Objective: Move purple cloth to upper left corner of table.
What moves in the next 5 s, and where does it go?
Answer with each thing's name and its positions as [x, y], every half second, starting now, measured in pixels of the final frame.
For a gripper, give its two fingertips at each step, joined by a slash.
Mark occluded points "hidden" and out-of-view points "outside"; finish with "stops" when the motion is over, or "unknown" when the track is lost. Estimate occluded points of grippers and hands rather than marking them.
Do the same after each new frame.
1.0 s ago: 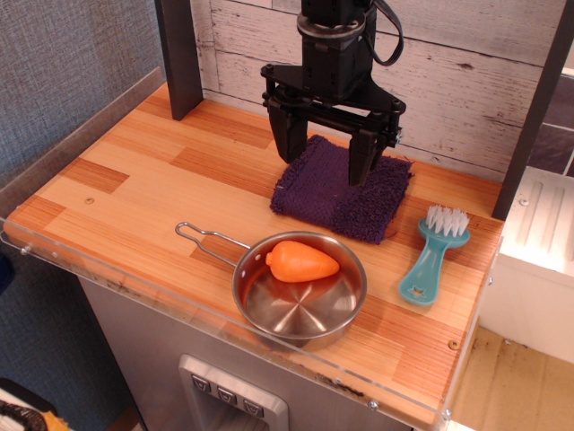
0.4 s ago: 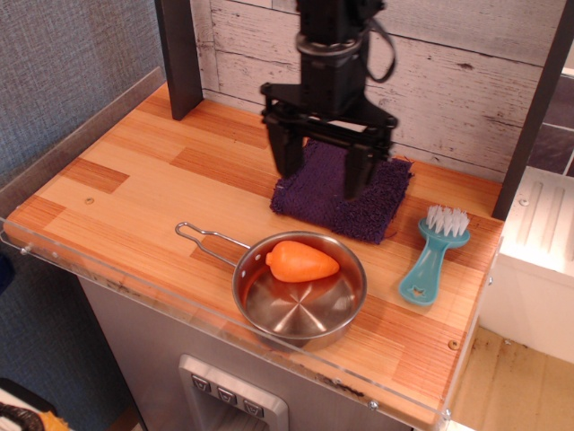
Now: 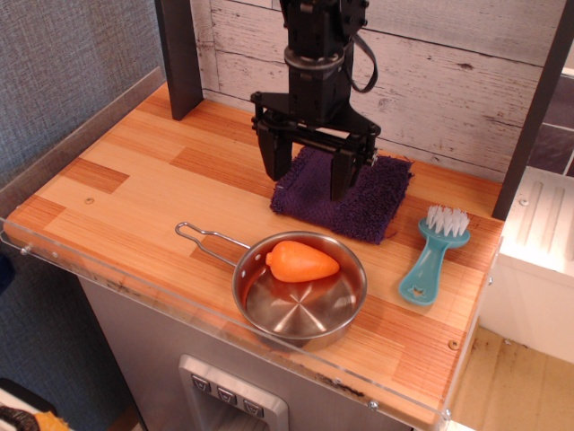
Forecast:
purple cloth: [343, 189] [343, 189] [343, 189] [341, 188] [335, 183] [260, 159] [216, 145] [204, 146] [196, 146] stops
black robot gripper: [277, 179]/[337, 199] [293, 181]/[351, 200] [321, 174]/[378, 194] [320, 185]/[375, 205] [313, 181]/[365, 201] [239, 158]/[287, 176] [197, 140]/[239, 160] [177, 128]/[219, 142] [158, 87]/[200, 100] [156, 66]/[209, 80] [170, 74]/[228, 87]

